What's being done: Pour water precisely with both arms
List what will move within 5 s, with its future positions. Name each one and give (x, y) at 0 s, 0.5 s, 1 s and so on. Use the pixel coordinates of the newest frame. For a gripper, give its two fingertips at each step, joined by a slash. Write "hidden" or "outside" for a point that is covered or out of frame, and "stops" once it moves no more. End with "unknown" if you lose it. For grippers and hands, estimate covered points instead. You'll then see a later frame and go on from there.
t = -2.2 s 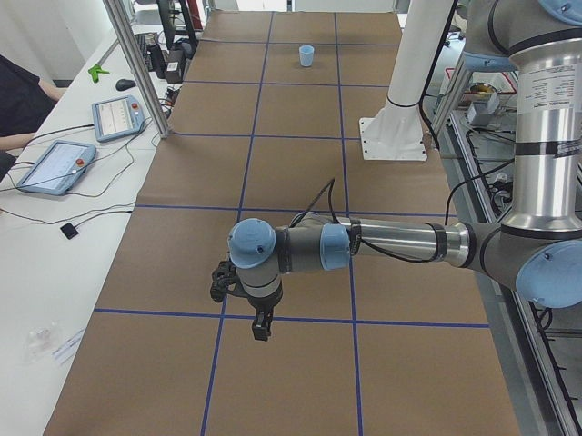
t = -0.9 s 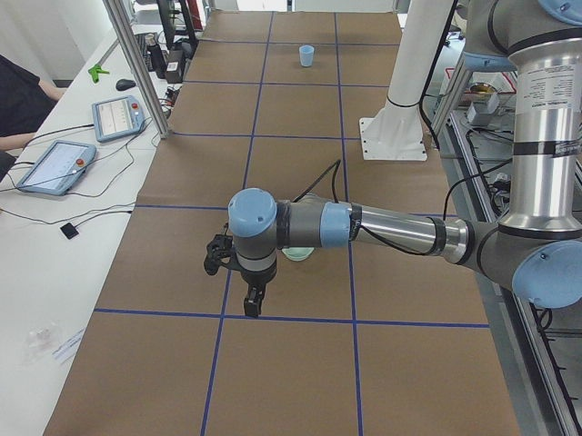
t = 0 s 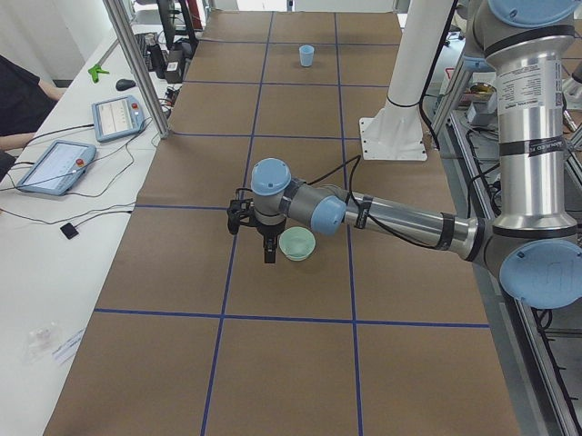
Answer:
pale green bowl: (297, 243) (297, 243) (297, 243) (297, 243) (296, 243) (294, 240) (286, 218) (277, 194) (269, 163) (261, 133) (260, 123)
robot's left gripper: (270, 259)/(271, 232) (287, 261)/(287, 236) (293, 264)/(292, 240) (295, 265)/(293, 242) (296, 264)/(295, 251) (297, 258)/(296, 256) (299, 243)/(299, 242) (276, 199)/(276, 198) (263, 144)/(263, 144) (266, 127)/(266, 126) (267, 135)/(267, 135)

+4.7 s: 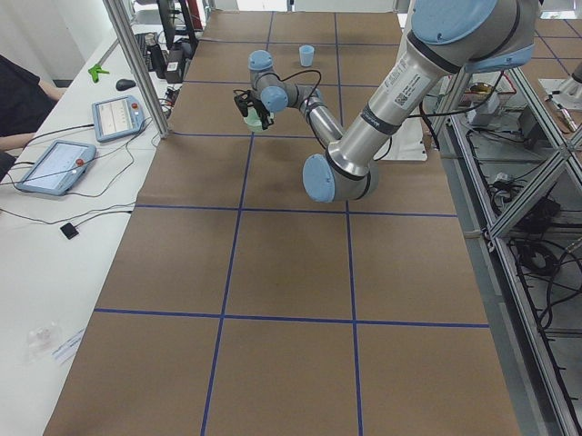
pale green bowl: (257, 119) (262, 126) (266, 133) stops
robot's left gripper: (265, 129)/(265, 128) (269, 137)/(269, 137) (274, 140)/(271, 134) (267, 123)/(258, 107) (269, 118)/(259, 101) (271, 121)/(260, 105) (272, 126)/(261, 110) (279, 141)/(271, 123) (281, 146)/(273, 127) (281, 147)/(274, 129) (283, 166)/(281, 147)
robot's right gripper: (293, 4)/outside (293, 4)/outside (292, 4)/outside (287, 1)/outside (287, 0)/outside (299, 13)/(301, 4) (304, 13)/(308, 6) (308, 17)/(311, 8) (307, 31)/(311, 22) (312, 44)/(315, 34) (314, 50)/(316, 40)

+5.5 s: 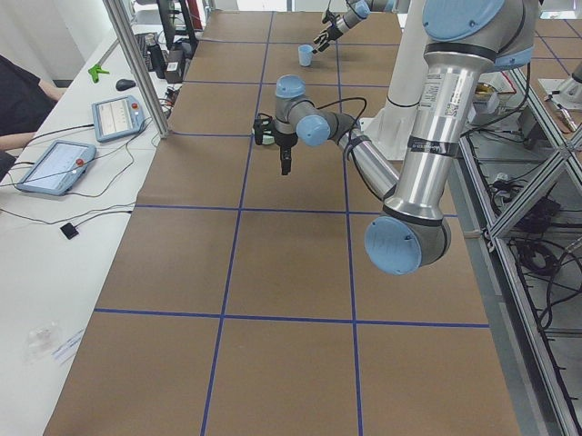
robot's right gripper: (313, 52)/(315, 42) (314, 53)/(315, 44) (315, 54)/(315, 45) (314, 58)/(314, 48) (313, 61)/(313, 50) (311, 59)/(311, 48) (309, 59)/(309, 48) (305, 59)/(306, 48) (303, 58)/(304, 47) stops

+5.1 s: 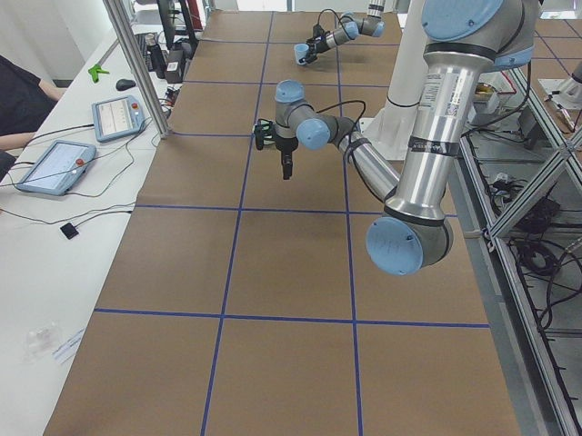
light blue cup: (301, 54) (298, 51) (294, 49) (284, 56) (275, 65) (272, 79) (276, 89) (279, 99) (280, 105) (279, 108) (277, 110)
robot's left gripper: (286, 179)/(284, 160) (286, 178)/(284, 160) (286, 176)/(284, 158) (285, 172)/(284, 153) (274, 187)/(279, 168) (262, 208)/(271, 189) (259, 215)/(268, 196) (258, 218)/(266, 199) (256, 220)/(265, 201) stops
robot's right gripper: (300, 61)/(301, 49) (299, 60)/(299, 51) (294, 55)/(294, 47) (283, 60)/(279, 53) (277, 73)/(270, 66) (276, 90)/(269, 82) (286, 108)/(278, 99) (286, 115)/(278, 106) stops

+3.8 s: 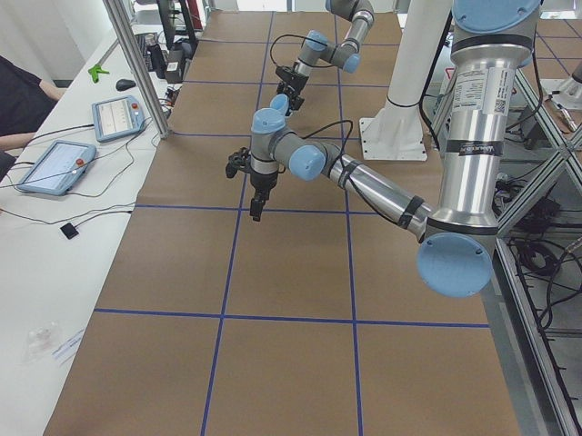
light blue cup: (281, 104) (279, 107) (278, 109) (276, 111) (275, 112) (274, 113) (273, 113) (272, 112) (274, 111) (275, 108) (273, 102)

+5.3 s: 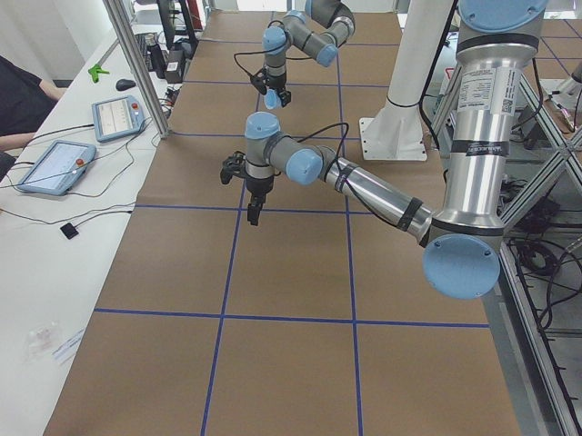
light blue cup: (272, 98) (269, 67) (266, 35) (265, 13) (270, 16) (275, 18) (278, 25) (280, 32) (280, 37) (281, 42) (282, 45)
robot's right gripper: (284, 105)/(275, 96) (267, 92)/(260, 83) (262, 53)/(258, 46) (266, 17)/(266, 9) (269, 10)/(272, 2) (272, 21)/(274, 13) (275, 34)/(278, 26) (277, 40)/(279, 32) (277, 47)/(279, 39) (278, 50)/(280, 42) (280, 53)/(281, 45)

